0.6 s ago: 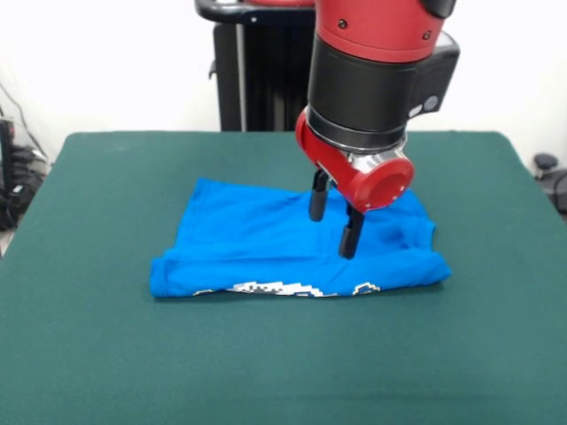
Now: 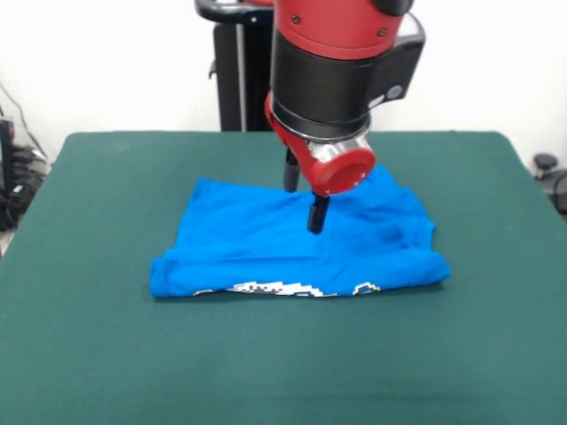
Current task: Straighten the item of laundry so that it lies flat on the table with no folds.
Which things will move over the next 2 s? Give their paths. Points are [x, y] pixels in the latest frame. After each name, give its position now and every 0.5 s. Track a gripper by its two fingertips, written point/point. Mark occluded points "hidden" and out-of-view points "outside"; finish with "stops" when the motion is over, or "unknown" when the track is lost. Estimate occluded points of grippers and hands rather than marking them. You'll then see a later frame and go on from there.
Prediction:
gripper: [309, 228]/[292, 198] [304, 238]/[288, 208] [319, 275]/[301, 244] [351, 293]/[331, 262] [361, 267]/[340, 236]

